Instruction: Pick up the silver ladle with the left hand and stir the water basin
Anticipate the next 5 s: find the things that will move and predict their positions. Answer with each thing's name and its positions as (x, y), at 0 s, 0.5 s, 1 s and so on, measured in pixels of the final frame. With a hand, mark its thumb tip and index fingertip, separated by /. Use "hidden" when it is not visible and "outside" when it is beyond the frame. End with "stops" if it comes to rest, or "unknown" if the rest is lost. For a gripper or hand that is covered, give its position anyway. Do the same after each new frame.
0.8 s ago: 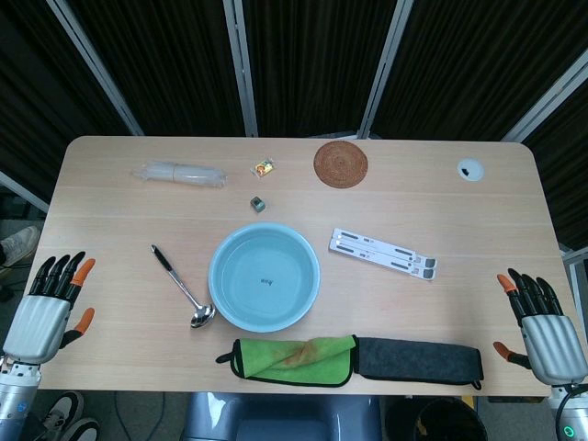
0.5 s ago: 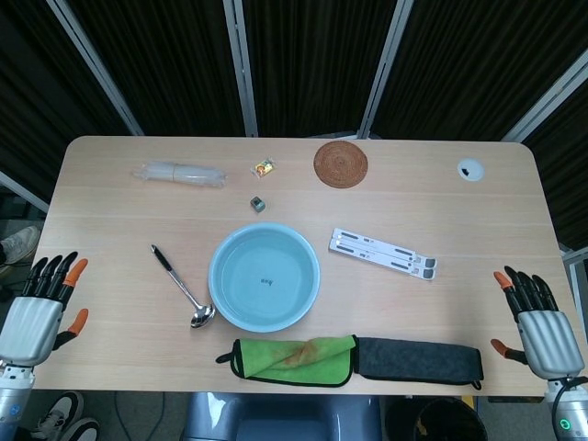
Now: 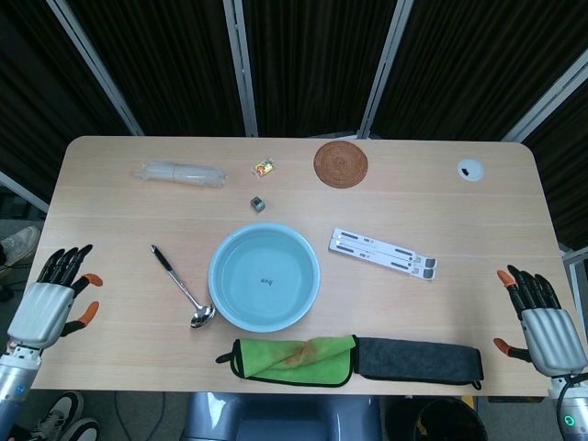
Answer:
silver ladle with black handle: (185, 289) (185, 289) (185, 289) (185, 289) (185, 289) (185, 289) (183, 289) (179, 290) (178, 300) (172, 321) (177, 322)
left hand: (96, 303)/(101, 283) (117, 275)/(118, 262) (153, 273)/(155, 263) (170, 282)/(174, 273) (170, 283)/(175, 274) (172, 282)/(176, 274) (172, 283)/(174, 278) (165, 287)/(166, 282) (158, 297)/(159, 293) (151, 318)/(152, 313) (154, 318)/(156, 311)
right hand: (494, 340)/(498, 271) (506, 332)/(515, 263) (515, 328)/(529, 259) (522, 327)/(539, 257) (523, 326)/(541, 257) (524, 325)/(542, 256) (526, 325)/(544, 255) (523, 325)/(541, 256) (520, 327)/(537, 258) (518, 331)/(534, 261) (518, 335)/(534, 265)

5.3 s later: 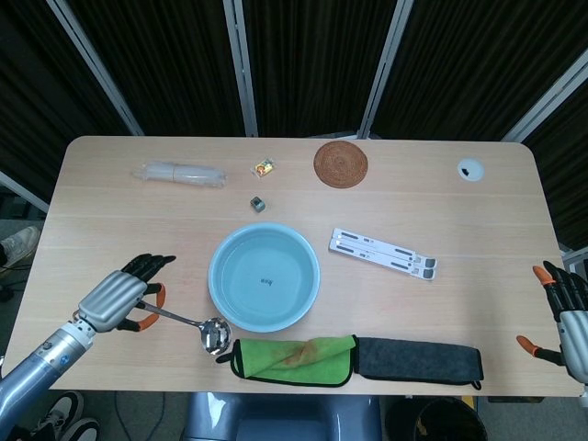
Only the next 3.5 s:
silver ladle with black handle: (182, 320) (197, 292) (211, 269) (236, 259) (251, 260) (262, 266) (261, 270) (253, 266)
left hand: (157, 314)/(159, 308) (173, 286)/(174, 280) (187, 264)/(188, 258) (213, 253)/(214, 248) (229, 251)/(231, 246) (241, 256)/(243, 251) (241, 262)/(242, 256) (231, 261)/(231, 255)
right hand: (517, 337)/(534, 266) (521, 336)/(537, 266) (516, 335)/(531, 265) (510, 335)/(522, 265) (510, 337)/(520, 265) (507, 338)/(517, 266) (508, 338)/(517, 267) (503, 340)/(510, 268)

